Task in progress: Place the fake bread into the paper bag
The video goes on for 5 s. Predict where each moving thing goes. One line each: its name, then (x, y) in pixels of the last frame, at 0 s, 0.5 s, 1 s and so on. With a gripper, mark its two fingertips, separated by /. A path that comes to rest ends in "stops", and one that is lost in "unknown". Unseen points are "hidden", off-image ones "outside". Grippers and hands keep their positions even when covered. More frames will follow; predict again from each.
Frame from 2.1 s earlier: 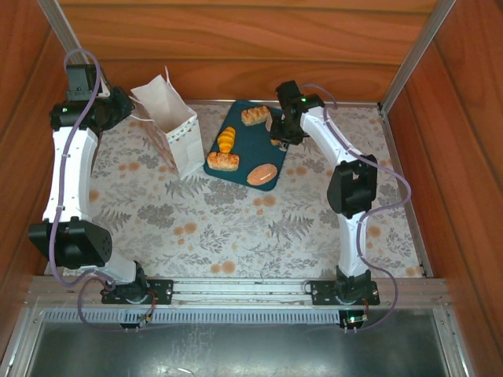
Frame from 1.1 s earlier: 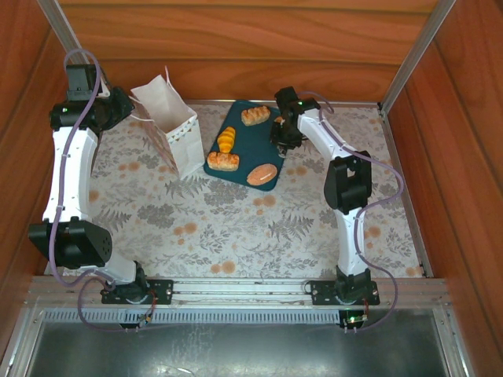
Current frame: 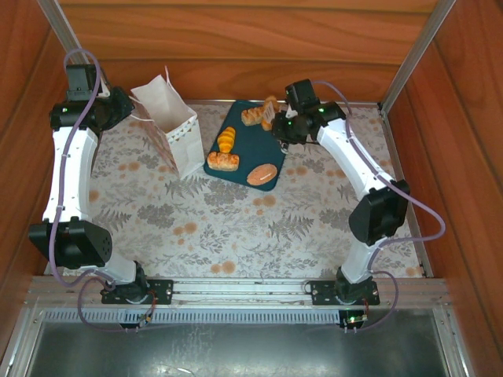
serving tongs: (276, 126) (246, 112) (222, 99) (187, 116) (180, 123) (179, 123) (183, 119) (212, 125) (266, 152) (271, 170) (267, 173)
long bread loaf: (270, 113) (233, 93) (200, 71) (160, 93) (155, 103) (158, 104) hidden hidden (170, 137) stops
right gripper: (274, 132)/(284, 130) (247, 122)/(256, 118) (224, 114)/(233, 108) (190, 129)/(198, 122) (182, 134)/(190, 127) (182, 134)/(191, 126) (185, 132)/(196, 123) (213, 139)/(225, 131) (264, 164)/(278, 160) (266, 179)/(280, 176) (262, 181)/(276, 178)

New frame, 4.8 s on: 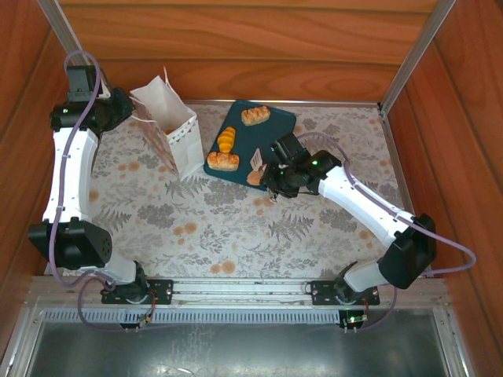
serving tongs: (267, 172) (266, 174) (265, 176) (265, 177) (259, 167) (228, 130) (199, 112) (186, 114) (186, 115) (200, 111) (244, 119)
oval bread roll: (262, 174) (262, 174) (260, 175) (259, 175) (250, 164) (208, 117) (174, 98) (166, 112) (174, 130) (179, 132) (179, 132)
right gripper: (263, 181)/(277, 177) (260, 181)/(274, 178) (261, 183)/(272, 181) (261, 184)/(271, 182) (257, 175)/(266, 173) (228, 141)/(237, 136) (201, 126)/(210, 119) (189, 128)/(199, 120) (189, 130)/(200, 120) (202, 128)/(215, 118) (242, 131)/(255, 125)

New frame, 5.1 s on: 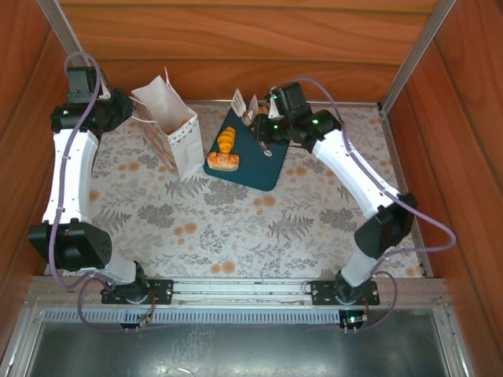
serving tongs: (252, 120) (242, 133) (233, 141) (232, 145) (238, 142) (245, 134) (233, 121) (198, 114) (189, 117) (186, 120) (201, 115)
yellow croissant: (226, 140) (226, 140) (226, 140) (227, 140) (232, 136) (236, 124) (216, 104) (173, 93) (167, 103) (170, 130) (171, 135)
right gripper: (250, 131)/(263, 126) (239, 140)/(251, 136) (232, 147)/(244, 141) (232, 151)/(241, 147) (237, 147)/(245, 144) (244, 140)/(253, 136) (234, 132)/(242, 127) (201, 128)/(209, 121) (191, 130)/(200, 123) (188, 133)/(199, 125) (201, 130)/(214, 121)

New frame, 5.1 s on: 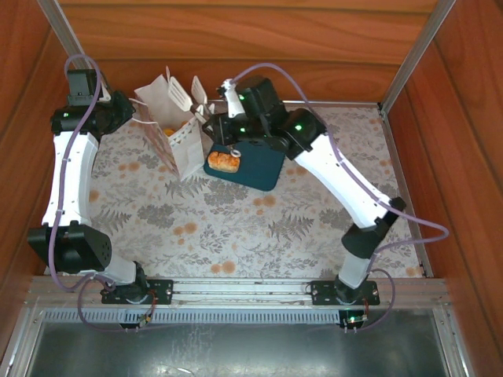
serving tongs: (204, 113) (233, 145) (246, 164) (249, 170) (247, 170) (247, 170) (260, 159) (231, 126) (204, 124) (196, 126) (196, 122)
rectangular toasted pastry: (224, 162) (224, 162) (224, 162) (224, 162) (224, 162) (224, 159) (238, 140) (200, 92) (173, 94) (170, 109) (180, 118)
right gripper: (204, 130)/(218, 120) (237, 158)/(248, 148) (248, 174)/(258, 163) (251, 178)/(259, 168) (249, 177)/(255, 169) (250, 175)/(255, 168) (262, 167)/(268, 160) (238, 141)/(246, 134) (211, 139)/(219, 132) (202, 141)/(211, 130) (201, 138)/(212, 127)

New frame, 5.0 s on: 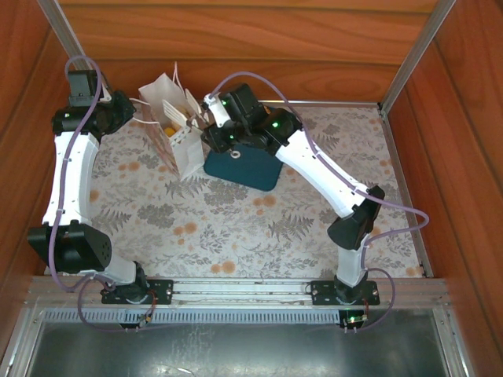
serving tongs: (196, 122) (243, 111) (274, 116) (272, 111) (266, 115) (262, 115) (261, 118) (267, 116) (264, 103) (233, 94) (203, 103)
rectangular toasted pastry: (180, 118) (181, 119) (181, 119) (181, 119) (181, 119) (181, 119) (181, 119) (181, 119) (174, 117) (167, 119) (169, 124)
rectangular toasted pastry: (255, 115) (255, 115) (255, 115) (255, 115) (255, 115) (254, 115) (251, 115) (252, 113) (241, 93) (202, 77) (173, 95)
right gripper: (201, 138)/(212, 127) (245, 127)/(259, 119) (270, 125)/(284, 122) (267, 117)/(280, 117) (261, 119)/(274, 119) (257, 120)/(269, 120) (258, 123)/(267, 123) (264, 122)/(273, 121) (262, 112)/(271, 110) (232, 108)/(242, 103) (204, 119)/(214, 112)

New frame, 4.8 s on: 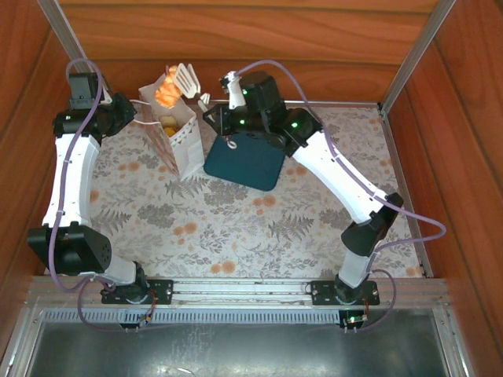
serving tongs: (204, 101) (201, 106) (199, 109) (210, 108) (249, 106) (307, 124) (320, 160) (321, 179) stops
rectangular toasted pastry: (171, 87) (175, 108) (177, 121) stops
left gripper: (132, 108)/(134, 112) (132, 108)/(134, 112) (132, 108)/(134, 112) (131, 104)/(134, 109) (126, 81)/(140, 96) (103, 69)/(122, 89) (107, 118)/(125, 134) (119, 150)/(134, 165) (120, 153)/(134, 167) (116, 173)/(146, 173) (115, 182)/(155, 174)
right gripper: (205, 117)/(215, 111) (202, 122)/(214, 114) (200, 126)/(213, 116) (212, 125)/(226, 116) (249, 123)/(264, 117) (302, 140)/(317, 137) (312, 169)/(328, 169) (314, 185)/(329, 188) (305, 181)/(334, 193) (312, 170)/(346, 183) (319, 174)/(356, 181)

